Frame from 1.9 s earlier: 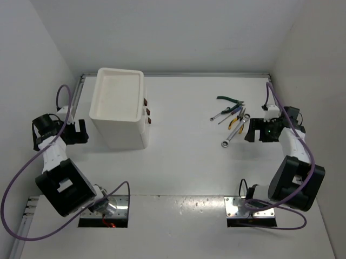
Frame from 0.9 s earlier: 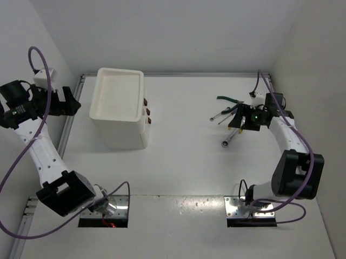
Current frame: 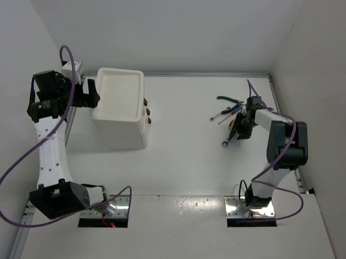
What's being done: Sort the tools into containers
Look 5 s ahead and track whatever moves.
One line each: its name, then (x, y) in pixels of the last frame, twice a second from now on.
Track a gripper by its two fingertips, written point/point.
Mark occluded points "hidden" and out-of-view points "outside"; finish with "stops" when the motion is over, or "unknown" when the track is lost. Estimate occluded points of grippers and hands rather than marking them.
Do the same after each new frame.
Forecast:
large silver wrench: (236, 131) (236, 131) (236, 131) (203, 101) (168, 74) (139, 77) (129, 83) (122, 93) (121, 98) (119, 100) (117, 100)
robot's left gripper: (79, 94)/(100, 97) (79, 95)/(99, 98) (79, 96)/(99, 99) (78, 96)/(99, 98) (80, 96)/(100, 99) (81, 99)/(101, 100) (82, 103)/(102, 104) (81, 102)/(101, 103) (81, 101)/(101, 102) (81, 101)/(101, 102) (86, 96)/(103, 97)
robot's right gripper: (231, 135)/(237, 138) (231, 131)/(236, 134) (234, 132)/(236, 133) (216, 103)/(218, 103) (164, 76)/(166, 75) (136, 80)/(138, 79) (122, 78)/(124, 77) (124, 92)/(125, 92) (122, 96)/(124, 96) (116, 101)/(119, 99) (121, 95)/(132, 90)

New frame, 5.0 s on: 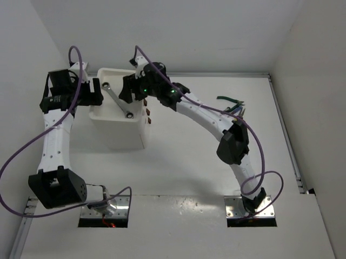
white drawer cabinet with tray top: (120, 108) (121, 108) (131, 105) (139, 102) (139, 101) (139, 102) (139, 102) (138, 103) (133, 104) stops
large silver wrench: (117, 100) (119, 100) (130, 97) (139, 94) (141, 93) (141, 93) (140, 93) (138, 93) (132, 94) stops
white drawer with brown handle: (136, 122) (137, 122) (145, 120) (151, 117) (152, 117) (152, 117) (151, 117) (150, 118) (155, 117) (161, 118) (167, 119)
white drawer with brown handle: (133, 113) (134, 113) (143, 111) (150, 108) (151, 107) (151, 108) (150, 108) (150, 108) (145, 108) stops
robot's left gripper: (86, 96)/(103, 97) (98, 95)/(101, 96) (111, 92)/(114, 93) (119, 88)/(125, 88) (118, 89)/(135, 90) (119, 89)/(122, 89) (119, 89)/(121, 90) (118, 89)/(120, 90) (108, 92)/(111, 92) stops
robot's right gripper: (121, 95)/(133, 90) (191, 65)/(203, 64) (196, 108)/(206, 108) (196, 109)/(205, 111) (186, 119)/(189, 123) (167, 117)/(170, 122) (166, 115)/(168, 120) (165, 115)/(165, 116) (172, 114)/(172, 114) (180, 115)/(180, 115) (187, 117)/(187, 117)

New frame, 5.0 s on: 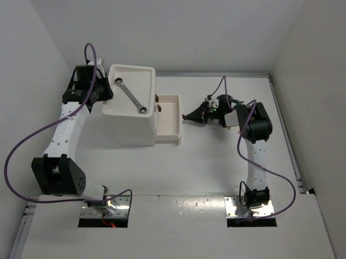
yellow-handled pliers: (237, 121) (237, 121) (237, 121) (237, 121) (237, 121) (240, 120) (218, 101) (185, 103) (170, 114) (169, 117) (169, 117)
robot's left gripper: (108, 93)/(111, 93) (99, 92)/(117, 89) (85, 64)/(107, 62) (77, 83)/(100, 79) (80, 88)/(102, 84) (80, 91)/(102, 87) (81, 94)/(103, 89) (80, 94)/(102, 89) (84, 96)/(105, 92) (92, 89)/(110, 87) (105, 93)/(113, 93)
robot's right gripper: (187, 117)/(187, 118) (192, 108)/(194, 114) (221, 94)/(230, 98) (238, 121)/(248, 125) (242, 128)/(250, 131) (244, 128)/(245, 129) (224, 111)/(225, 111) (183, 108)/(184, 108) (171, 114)/(180, 114) (191, 100)/(197, 100) (195, 116)/(200, 116)

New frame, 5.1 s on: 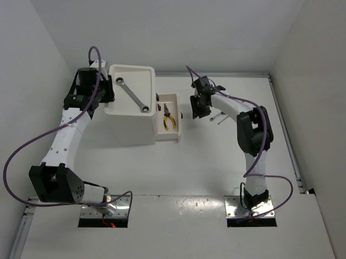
white drawer with brown handle: (167, 118) (165, 118) (157, 119) (146, 119) (146, 119) stops
white drawer with brown handle: (144, 109) (144, 109) (144, 109) (144, 109) (144, 109) (145, 109) (148, 111) (148, 111) (148, 111) (155, 111) (167, 112)
robot's left gripper: (107, 93)/(114, 93) (109, 94)/(112, 94) (110, 94)/(112, 94) (110, 94)/(113, 94) (110, 96)/(123, 97) (113, 97)/(116, 97) stops
robot's right gripper: (194, 118)/(199, 117) (187, 120)/(192, 119) (170, 121)/(176, 121) (159, 124)/(165, 126) (186, 108)/(188, 109) (175, 115)/(175, 107) (170, 112)/(171, 105) (163, 117)/(163, 107) (161, 111)/(161, 110) (170, 111)/(170, 111) (185, 113)/(185, 113)

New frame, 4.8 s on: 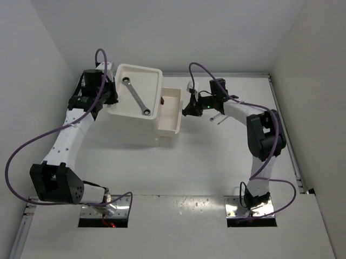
green-handled cutters: (231, 104) (231, 104) (231, 104) (231, 104) (231, 104) (231, 104) (231, 104) (231, 104) (231, 104) (229, 104) (229, 96)
robot's left gripper: (114, 95)/(117, 95) (114, 95)/(117, 96) (115, 96)/(117, 96) (102, 76)/(122, 77) (91, 72)/(113, 71) (92, 78)/(114, 76) (94, 80)/(115, 78) (95, 81)/(116, 78) (96, 82)/(117, 79) stops
robot's right gripper: (183, 113)/(183, 112) (190, 111)/(191, 111) (194, 113)/(196, 104) (214, 97)/(222, 92) (231, 88)/(238, 91) (224, 105)/(227, 108) (222, 111)/(225, 114) (225, 109)/(228, 114) (227, 111)/(230, 116) stops

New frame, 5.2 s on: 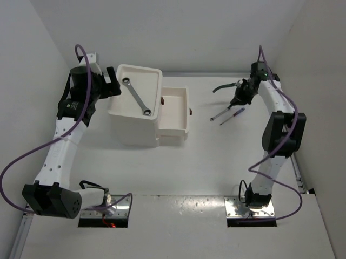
green-handled cutters: (229, 92) (200, 89) (183, 87) (181, 89) (175, 93) (173, 94) (171, 105) (170, 112) stops
robot's left gripper: (98, 86)/(118, 84) (105, 94)/(118, 94) (112, 98)/(114, 98) stops
robot's right gripper: (232, 103)/(233, 104) (211, 99)/(213, 98) (196, 96)/(197, 96) (191, 100)/(193, 100) (185, 102)/(187, 102) (183, 102)/(184, 101) (181, 113)/(182, 112) (171, 117)/(180, 114) (176, 95)/(189, 91) (201, 101)/(210, 104) (205, 109)/(207, 104)

